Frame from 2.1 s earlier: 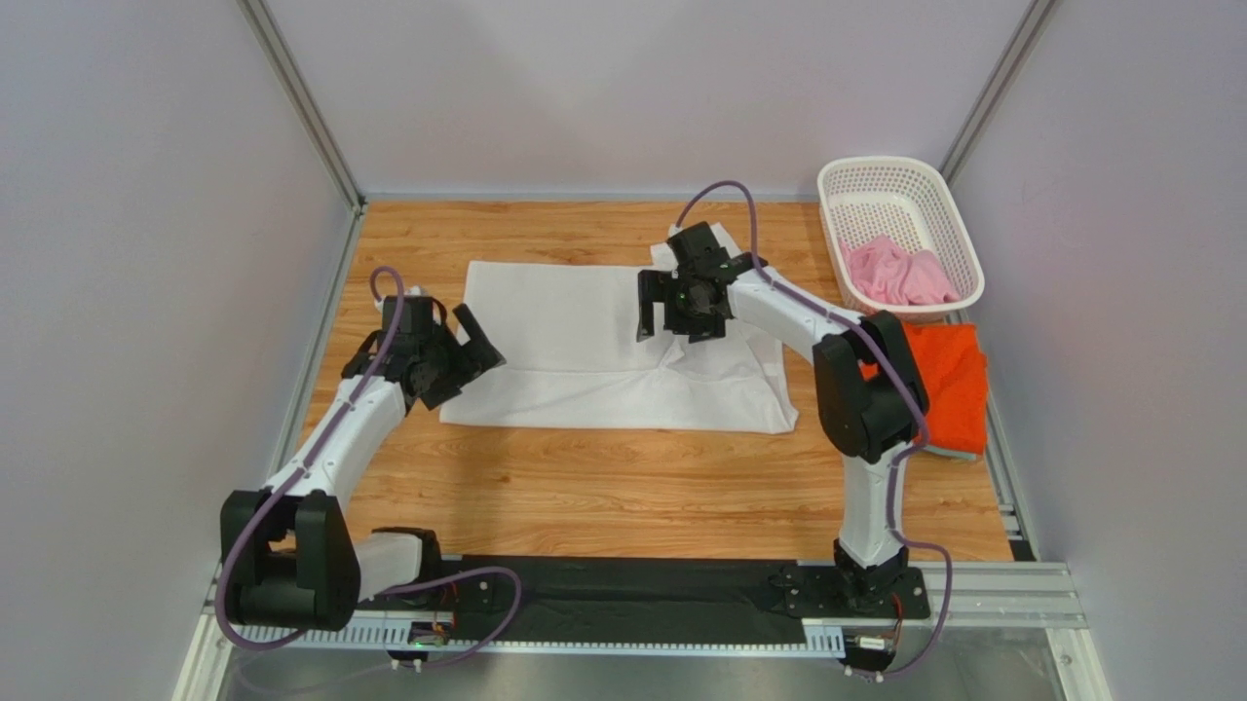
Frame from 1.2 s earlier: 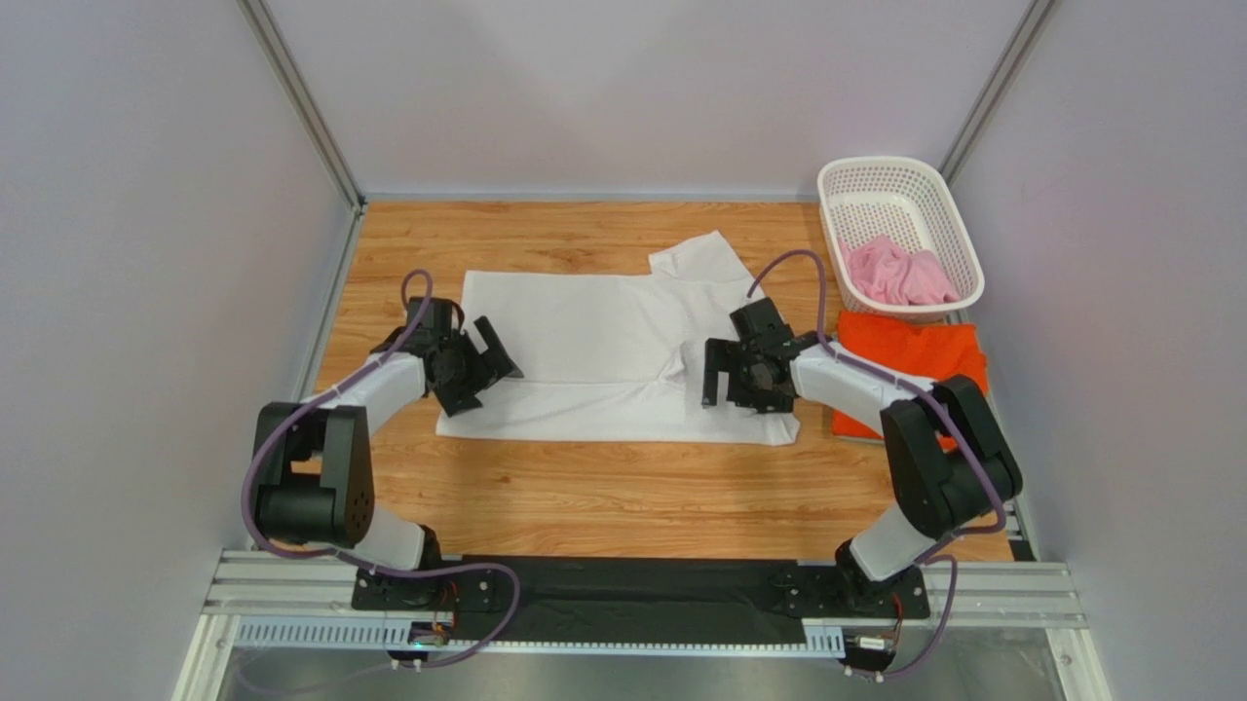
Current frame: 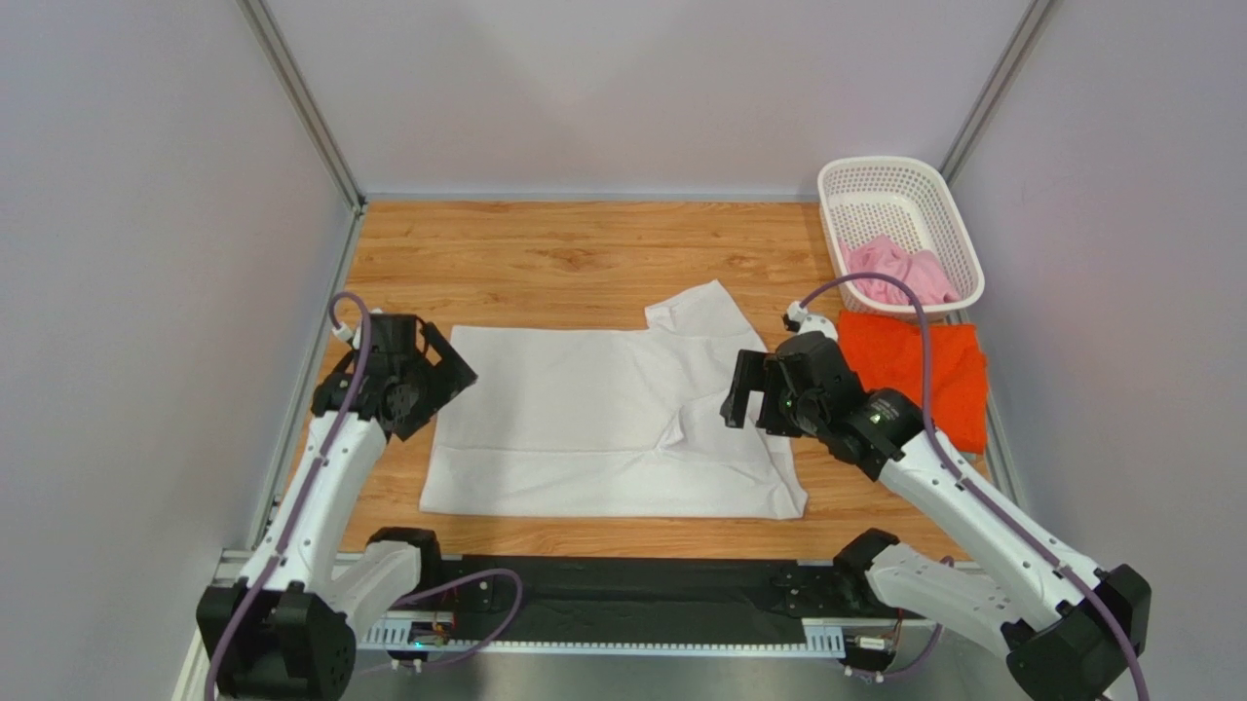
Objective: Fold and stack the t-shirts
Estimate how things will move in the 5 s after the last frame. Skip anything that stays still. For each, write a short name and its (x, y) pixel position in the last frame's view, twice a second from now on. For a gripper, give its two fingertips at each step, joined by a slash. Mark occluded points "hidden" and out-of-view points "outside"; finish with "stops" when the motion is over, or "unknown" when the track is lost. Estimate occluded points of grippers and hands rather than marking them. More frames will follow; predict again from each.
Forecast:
robot's left gripper: (427, 416)/(470, 379) (434, 340)/(476, 311) (438, 335)/(471, 318) (455, 341)/(470, 333) (452, 338)/(469, 330) (452, 331)/(469, 323) (461, 330)/(461, 330) (465, 341)/(465, 341) stops
robot's right gripper: (724, 410)/(780, 416) (729, 416)/(786, 418) (734, 427)/(792, 428) (736, 428)/(794, 429) (738, 430)/(796, 431) (738, 431)/(796, 432) (739, 415)/(798, 418) (711, 291)/(764, 298) (688, 272)/(734, 275) (707, 282)/(729, 284) (722, 295)/(722, 295)

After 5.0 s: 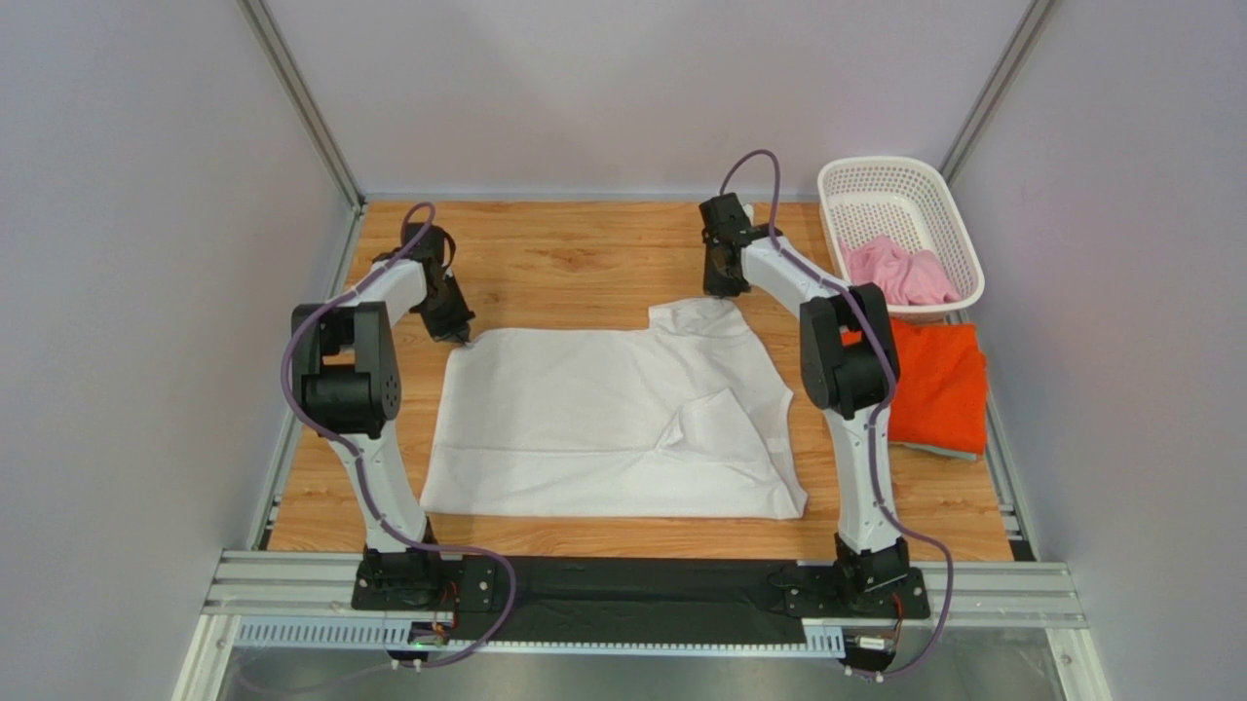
white t-shirt: (618, 421) (616, 430) (616, 445) (616, 454) (616, 454) (616, 454) (616, 453) (616, 447) (621, 415) stops
robot's left gripper: (467, 340)/(467, 340) (459, 351)/(459, 351) (449, 378)/(449, 378) (443, 382)/(443, 382) (445, 408)/(445, 408) (416, 425)/(459, 390) (467, 406)/(510, 379) (488, 446)/(531, 420) (515, 457)/(557, 435) (546, 485)/(589, 466) (598, 491)/(641, 475)
robot's right gripper: (721, 294)/(721, 294) (737, 315)/(737, 315) (758, 367)/(758, 367) (758, 406)/(758, 406) (751, 452)/(752, 452) (725, 473)/(776, 476) (707, 452)/(756, 461) (704, 451)/(753, 466) (702, 371)/(748, 388) (671, 313)/(713, 317) (630, 282)/(667, 283)

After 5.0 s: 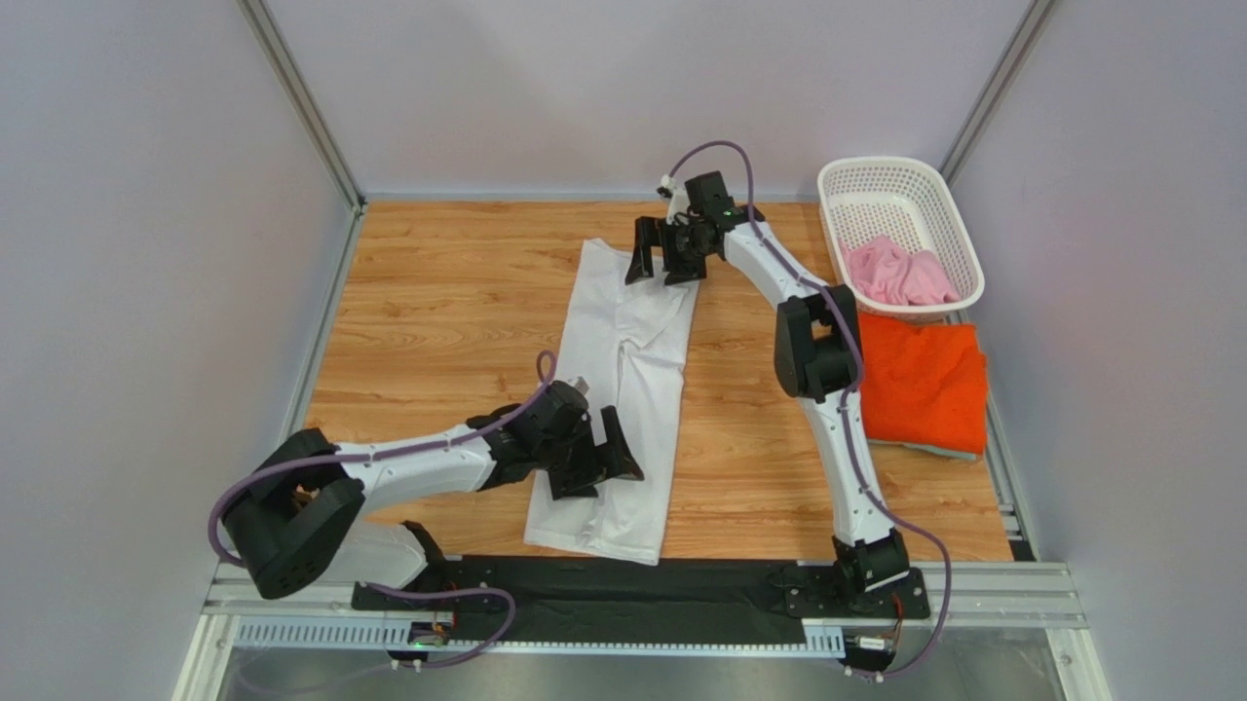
white t-shirt: (618, 405) (619, 404) (614, 403) (614, 403) (614, 403) (614, 403) (614, 403) (610, 407) (610, 407) (611, 385) (612, 361)
robot's left gripper: (598, 491)/(641, 475) (609, 490)/(657, 479) (579, 475)/(633, 471) (502, 530)/(554, 519) (521, 544)/(555, 537) (546, 542)/(546, 542) (546, 543)/(546, 543) (535, 547)/(535, 547) (536, 541)/(536, 541) (548, 493)/(548, 493) (554, 419)/(554, 419)
robot's right gripper: (630, 282)/(667, 283) (618, 276)/(654, 276) (633, 239)/(677, 236) (670, 363)/(721, 358) (672, 449)/(725, 441) (660, 520)/(708, 501) (657, 558)/(692, 540) (679, 556)/(679, 556) (675, 553)/(675, 553) (666, 505)/(666, 505) (672, 413)/(672, 413)

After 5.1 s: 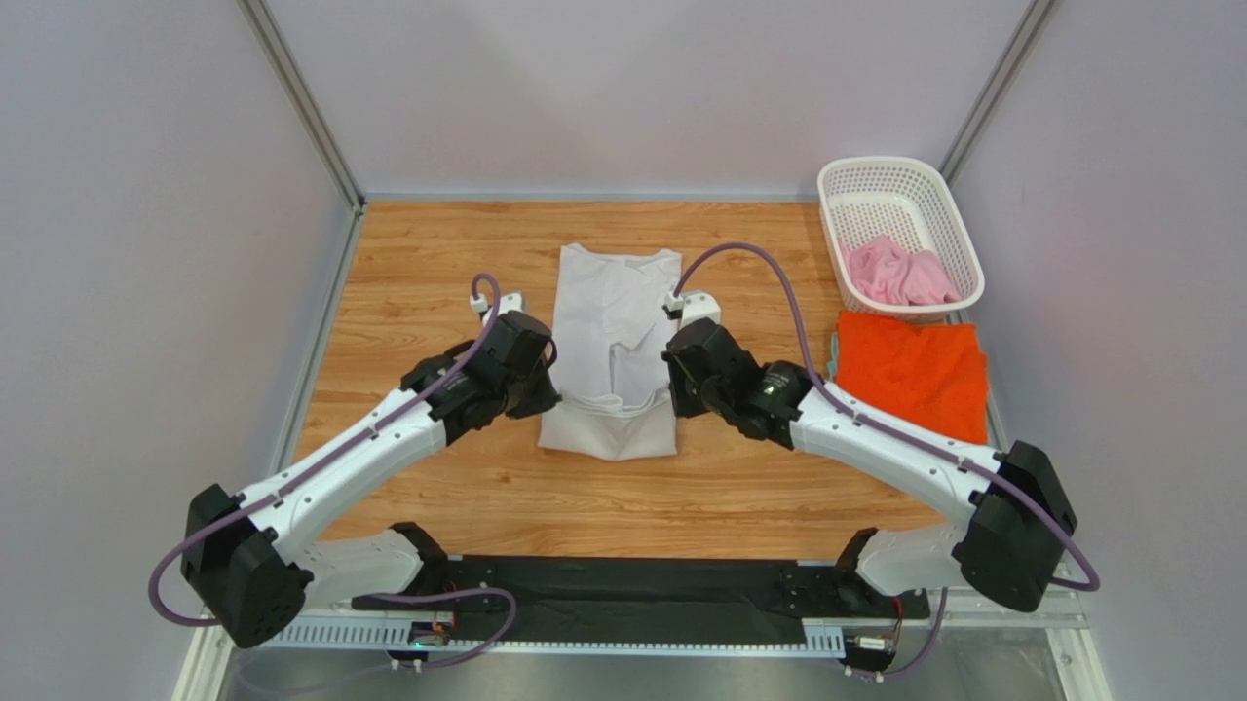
white t-shirt: (612, 356) (612, 348) (614, 345) (614, 345) (614, 345) (614, 345) (612, 356) (604, 376) (598, 388) stops
robot's left gripper: (554, 395)/(554, 395) (564, 352)/(564, 352) (566, 340)/(566, 340) (557, 342)/(572, 338) (539, 344)/(586, 330) (563, 407)/(606, 393) (566, 427)/(607, 413) (551, 468)/(592, 455) (514, 485)/(559, 470) (516, 492)/(537, 483) (532, 485)/(533, 484)
robot's right gripper: (673, 390)/(673, 390) (674, 353)/(674, 353) (675, 341)/(675, 341) (670, 342)/(680, 341) (650, 349)/(700, 345) (621, 399)/(663, 394) (617, 433)/(657, 431) (629, 468)/(669, 463) (641, 459)/(682, 448) (648, 470)/(692, 462) (648, 486)/(689, 481)

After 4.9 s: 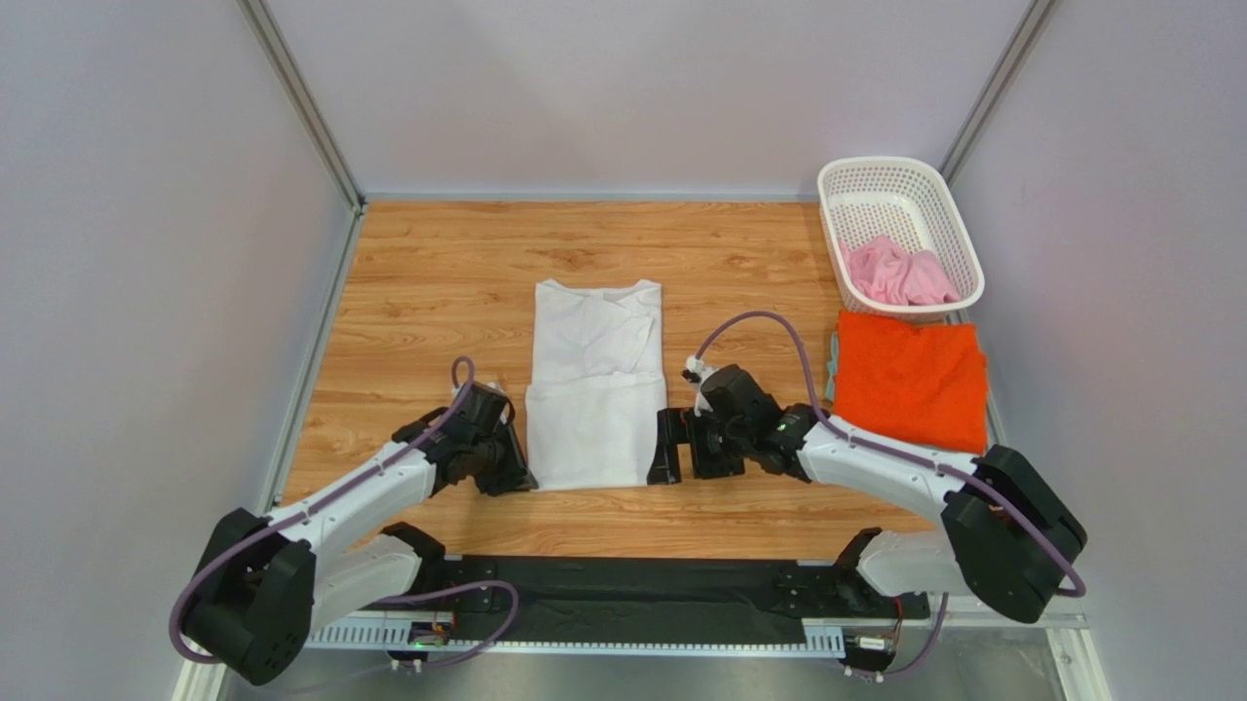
white t-shirt: (598, 388) (596, 388) (595, 388) (594, 388) (597, 408) (606, 442) (610, 442) (610, 440) (616, 434) (621, 423) (623, 415)
robot's left gripper: (530, 485)/(535, 483) (533, 485)/(533, 485) (533, 487)/(533, 487) (532, 487)/(532, 487) (525, 478)/(525, 478) (508, 450)/(508, 450) (517, 433)/(517, 433) (534, 397)/(534, 397) (556, 370)/(556, 370) (571, 358)/(571, 358) (562, 351)/(605, 339)
robot's right gripper: (648, 480)/(691, 474) (648, 490)/(673, 486) (658, 486)/(665, 485) (658, 476)/(660, 476) (652, 490)/(652, 490) (646, 516)/(646, 516) (651, 506)/(651, 506) (673, 462)/(673, 462) (687, 433)/(687, 433) (691, 412)/(692, 412) (680, 373)/(712, 384)

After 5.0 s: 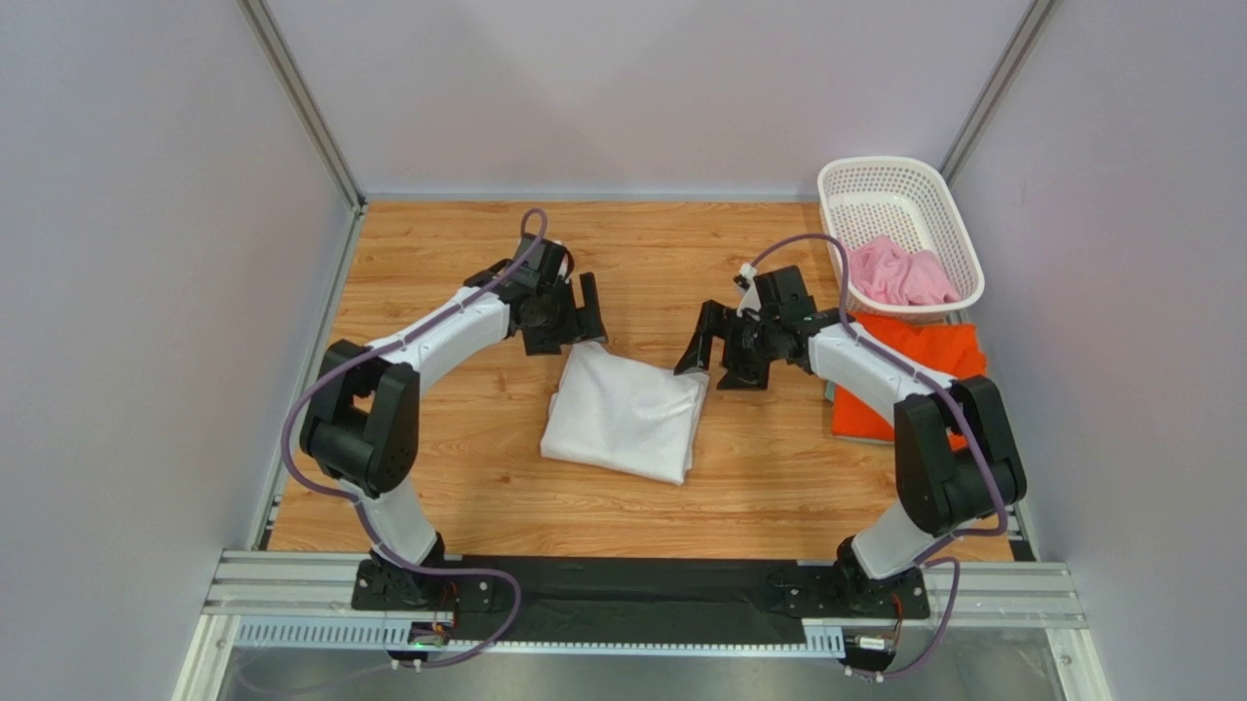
white t-shirt: (623, 415) (622, 417) (622, 419) (623, 415) (623, 413) (623, 413) (623, 413) (624, 413) (626, 409) (634, 408) (721, 401)
robot's left gripper: (562, 350)/(607, 339) (585, 354)/(630, 345) (590, 381)/(633, 369) (586, 384)/(629, 372) (545, 356)/(592, 348) (472, 412)/(521, 396) (435, 430)/(488, 410) (416, 432)/(470, 417) (430, 396)/(485, 395) stops
robot's right gripper: (677, 370)/(715, 384) (639, 391)/(678, 396) (643, 401)/(684, 409) (649, 392)/(688, 400) (671, 356)/(716, 354) (688, 394)/(736, 397) (671, 417)/(716, 418) (660, 418)/(701, 415) (666, 409)/(689, 407) (682, 402)/(683, 402) (763, 392)/(763, 392)

